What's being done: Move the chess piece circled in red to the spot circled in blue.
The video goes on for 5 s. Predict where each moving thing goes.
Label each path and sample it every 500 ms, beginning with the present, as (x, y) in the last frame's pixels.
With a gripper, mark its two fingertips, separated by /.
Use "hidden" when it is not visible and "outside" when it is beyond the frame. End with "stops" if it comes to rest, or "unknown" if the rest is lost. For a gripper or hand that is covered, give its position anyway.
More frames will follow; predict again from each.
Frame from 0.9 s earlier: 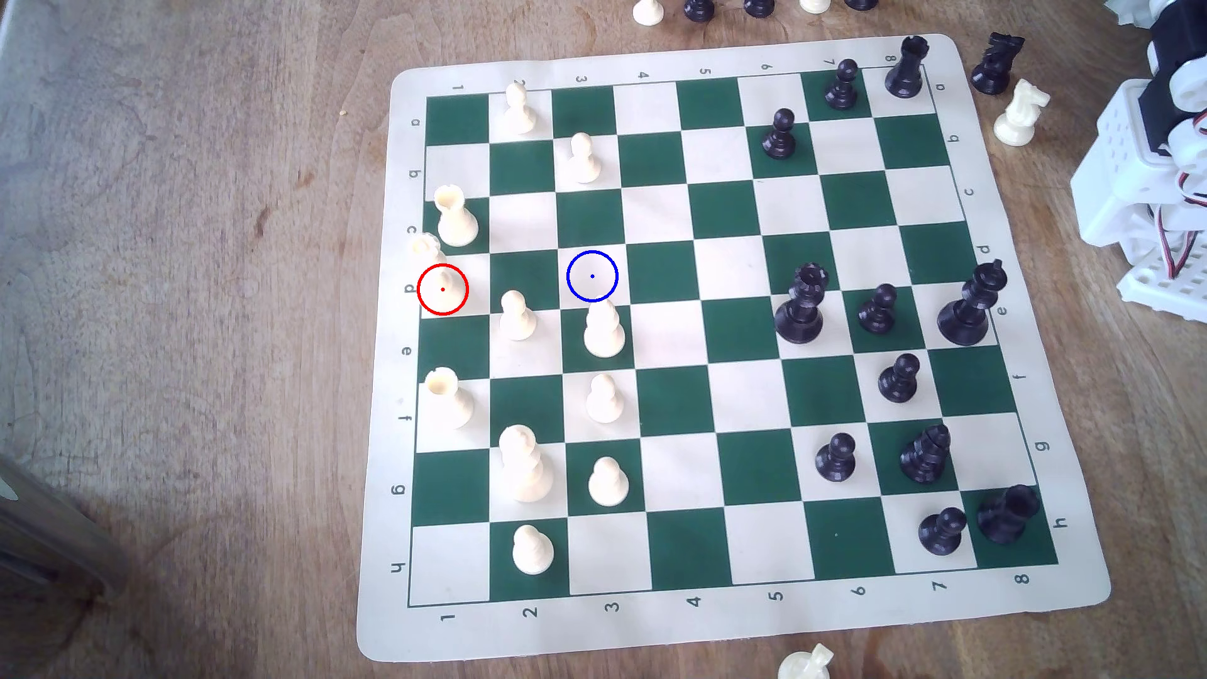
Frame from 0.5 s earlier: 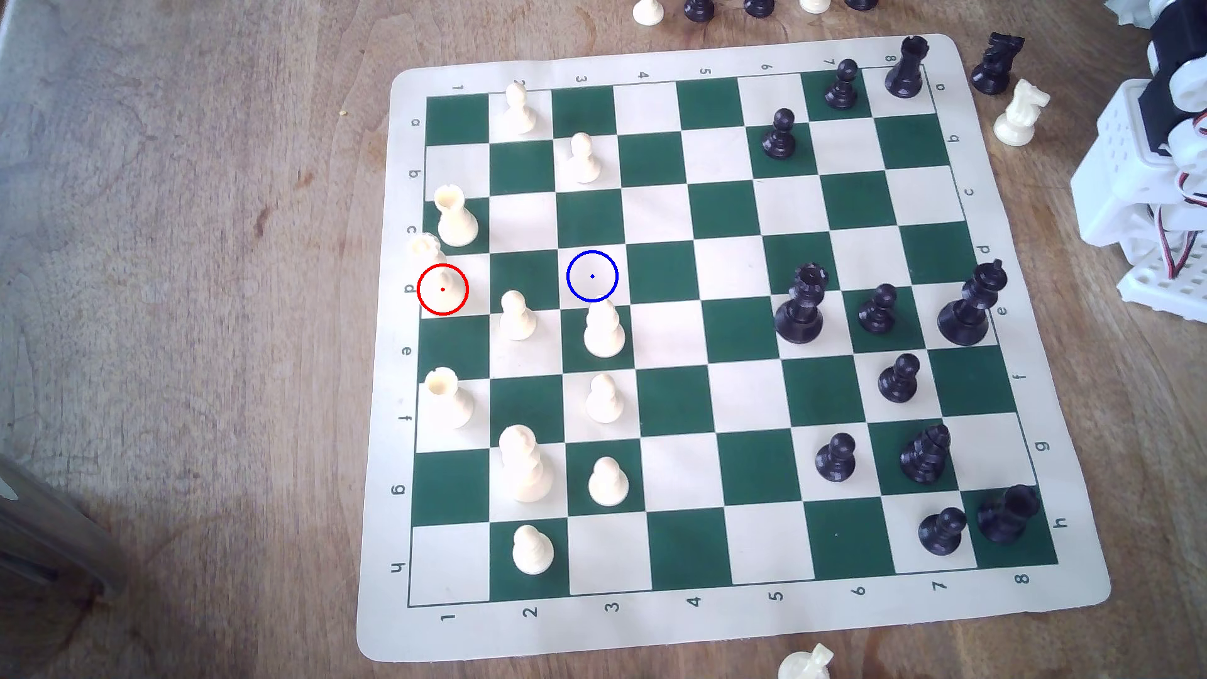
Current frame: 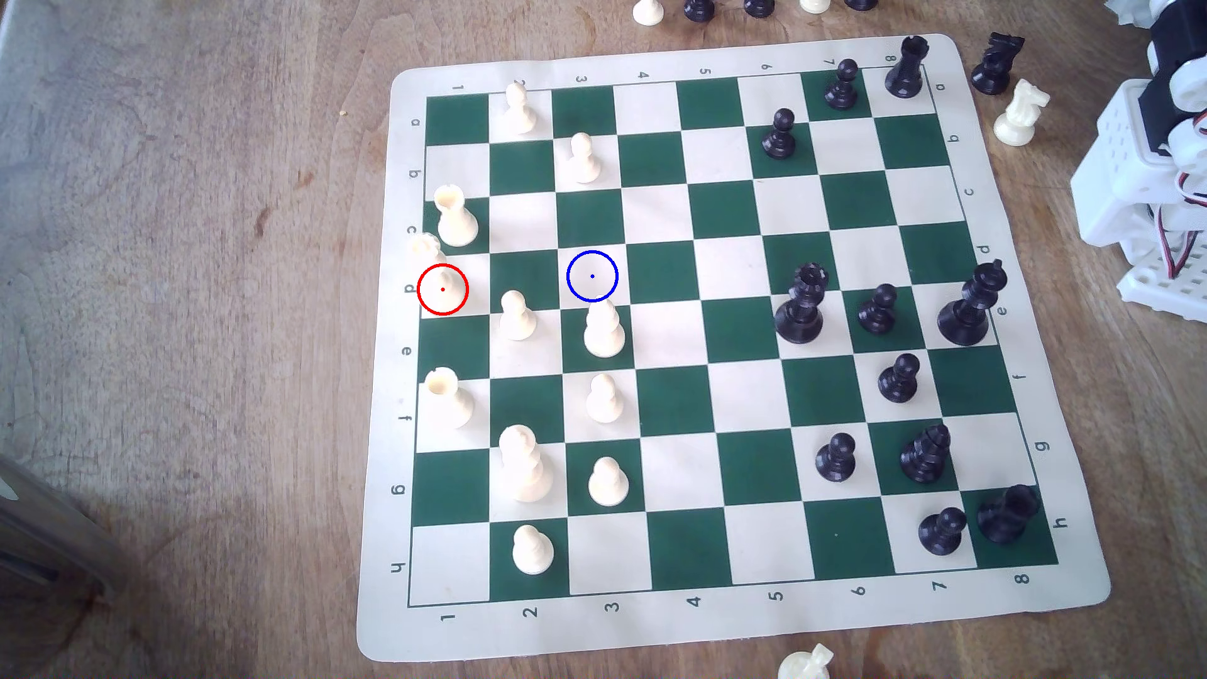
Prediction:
gripper: outside outside (799, 20)/(801, 29) (644, 112)/(646, 128) (483, 126)/(481, 148) (419, 175)/(414, 212) (412, 217)/(407, 253) (421, 236)/(416, 271) (419, 235)/(413, 268) (406, 219)/(400, 248) (411, 222)/(405, 257)

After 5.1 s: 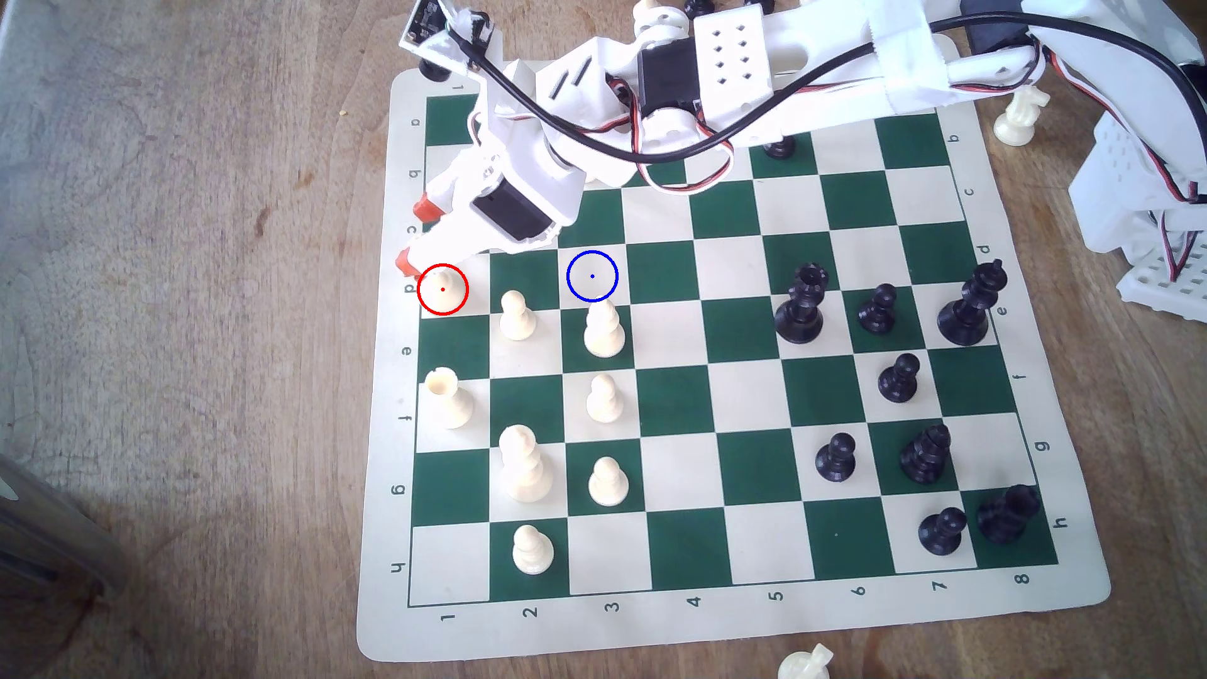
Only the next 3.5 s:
white chess queen: (436, 272) (443, 266) (421, 228) (537, 187) (605, 219) (591, 251) (592, 261) (594, 264)
gripper: (412, 223)/(406, 256) (429, 241)/(428, 253) (404, 201)/(402, 212) (513, 145)/(512, 157) (579, 180)/(578, 192) (573, 228)/(573, 240) (571, 238)/(571, 249) (586, 245)/(585, 285)

